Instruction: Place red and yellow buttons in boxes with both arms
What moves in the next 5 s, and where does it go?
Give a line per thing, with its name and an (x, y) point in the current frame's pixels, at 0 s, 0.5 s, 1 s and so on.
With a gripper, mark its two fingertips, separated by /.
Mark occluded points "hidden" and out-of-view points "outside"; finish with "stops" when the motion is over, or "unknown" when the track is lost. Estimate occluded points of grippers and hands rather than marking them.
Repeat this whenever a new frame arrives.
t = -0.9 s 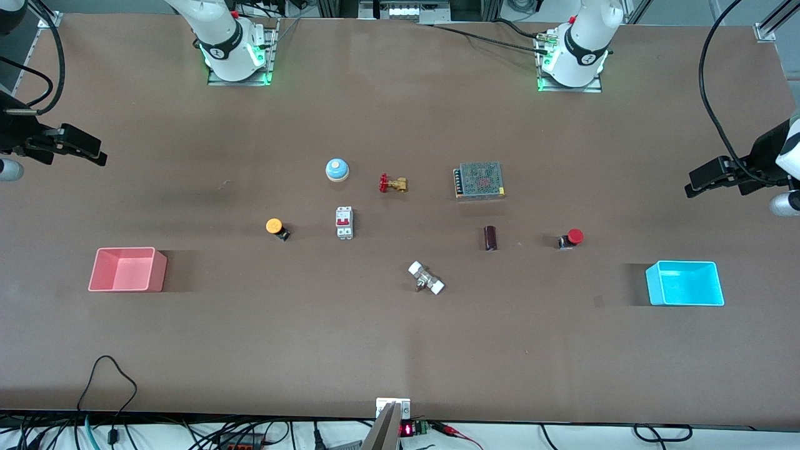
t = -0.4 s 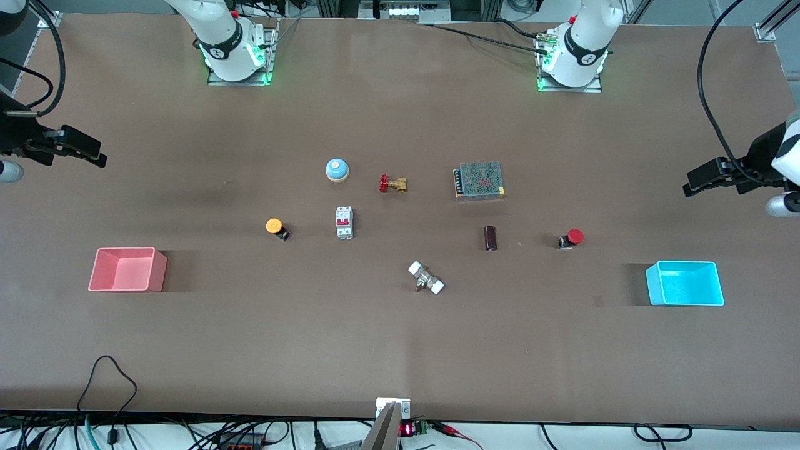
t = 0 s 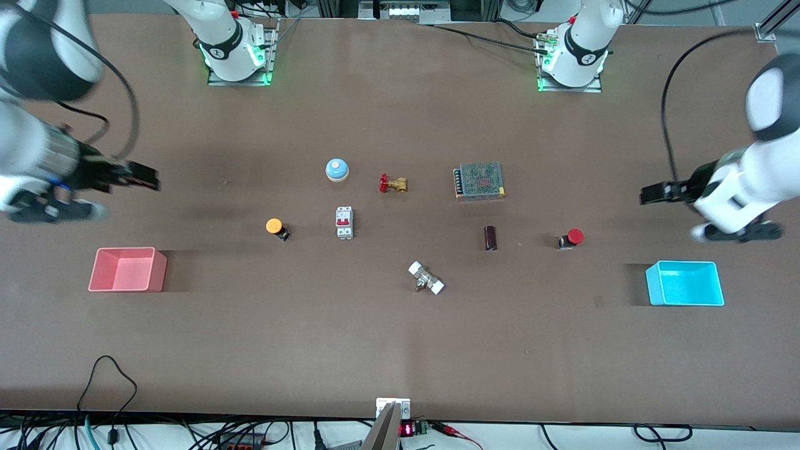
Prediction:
yellow push button: (278, 229) (278, 229) (278, 229) (278, 229) (278, 229) (278, 229) (278, 229) (278, 229) (278, 229) (202, 229) (136, 234)
red push button: (571, 239) (571, 239) (571, 239) (571, 239) (571, 239) (585, 245) (661, 253) (704, 271) (698, 282) (689, 278) (682, 275)
robot's left gripper: (643, 200)/(686, 198) (600, 228)/(636, 227) (568, 241)/(601, 240) (552, 237)/(583, 237) (554, 236)/(578, 237) (565, 243)/(580, 244) (652, 252)/(669, 251) (691, 271)/(708, 271) (686, 280)/(702, 281) (676, 271)/(692, 272) (672, 274)/(687, 275)
robot's right gripper: (111, 189)/(156, 187) (184, 227)/(224, 226) (235, 230)/(270, 231) (247, 228)/(280, 234) (253, 228)/(283, 239) (263, 225)/(292, 236) (264, 224)/(293, 236) (272, 228)/(289, 235) (275, 230)/(286, 234) (235, 233)/(249, 235) (122, 235)/(138, 231)

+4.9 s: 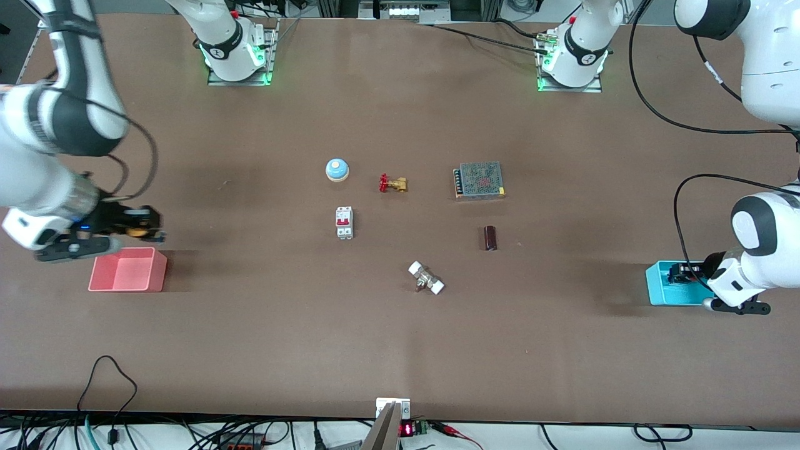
yellow push button: (144, 230) (109, 247) (103, 266) (117, 269) (125, 267) stops
robot's left gripper: (672, 273)/(687, 274) (669, 274)/(684, 275) (665, 275)/(697, 278) (677, 276)/(717, 283) (654, 256)/(700, 259) (687, 208)/(737, 207) (690, 199)/(739, 198) (686, 199)/(735, 198) (688, 198)/(737, 197) (689, 196)/(738, 194) (692, 192)/(742, 190)
robot's right gripper: (138, 234)/(154, 231) (104, 248)/(120, 243) (97, 268)/(113, 264) (113, 272)/(127, 267) (122, 269)/(135, 265) (127, 270)/(140, 266) (127, 271)/(140, 267) (122, 272)/(144, 265) (106, 273)/(134, 264) (83, 249)/(122, 236) (53, 185)/(105, 179)

